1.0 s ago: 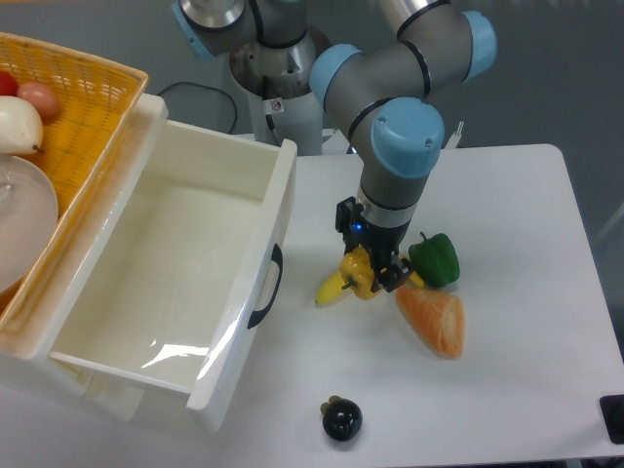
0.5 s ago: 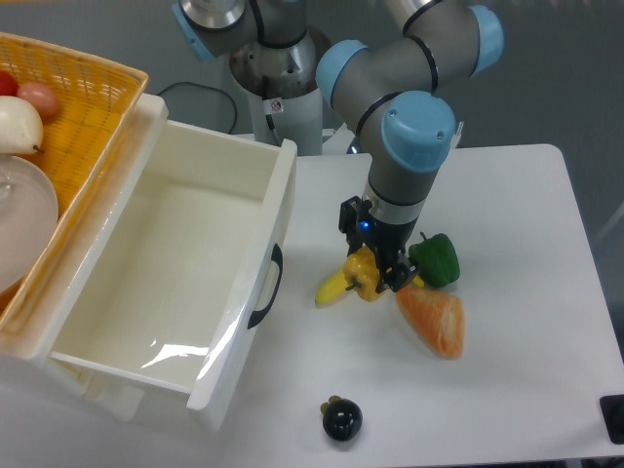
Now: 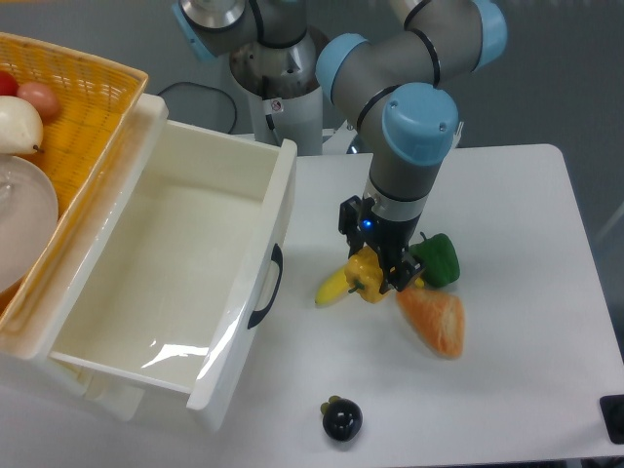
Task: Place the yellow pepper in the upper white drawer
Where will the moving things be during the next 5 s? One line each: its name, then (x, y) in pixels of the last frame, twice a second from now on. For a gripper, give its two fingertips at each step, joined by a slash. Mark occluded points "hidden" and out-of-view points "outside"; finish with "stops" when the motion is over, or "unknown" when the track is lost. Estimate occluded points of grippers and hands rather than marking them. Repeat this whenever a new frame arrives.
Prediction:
yellow bell pepper: (367, 275) (366, 278) (367, 280) (371, 280) (342, 273) (276, 249) (239, 244) (217, 244) (204, 246) (201, 271) (186, 246)
gripper: (372, 279)/(363, 270) (371, 283)/(361, 275) (369, 288)/(358, 280) (376, 287)/(364, 280) (353, 277)/(339, 271) (278, 253)/(265, 246) (240, 250)/(227, 243) (217, 252)/(203, 243) (207, 257)/(188, 244) (221, 265)/(164, 225) (241, 273)/(182, 234)

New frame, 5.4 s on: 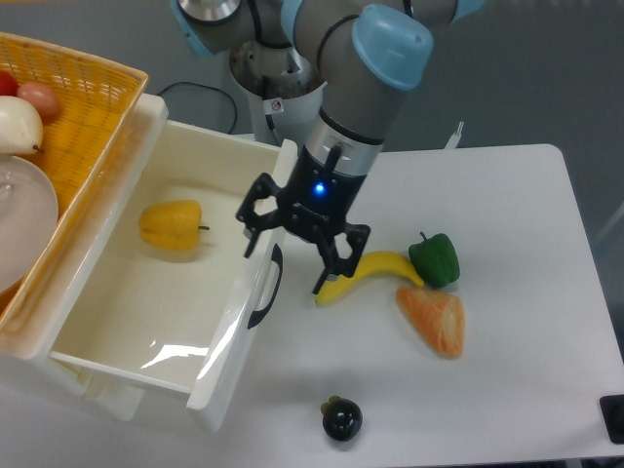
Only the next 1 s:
yellow bell pepper: (172, 224) (173, 277) (175, 282)
gripper: (313, 290)/(250, 257) (357, 293)/(301, 263) (374, 298)/(319, 270)

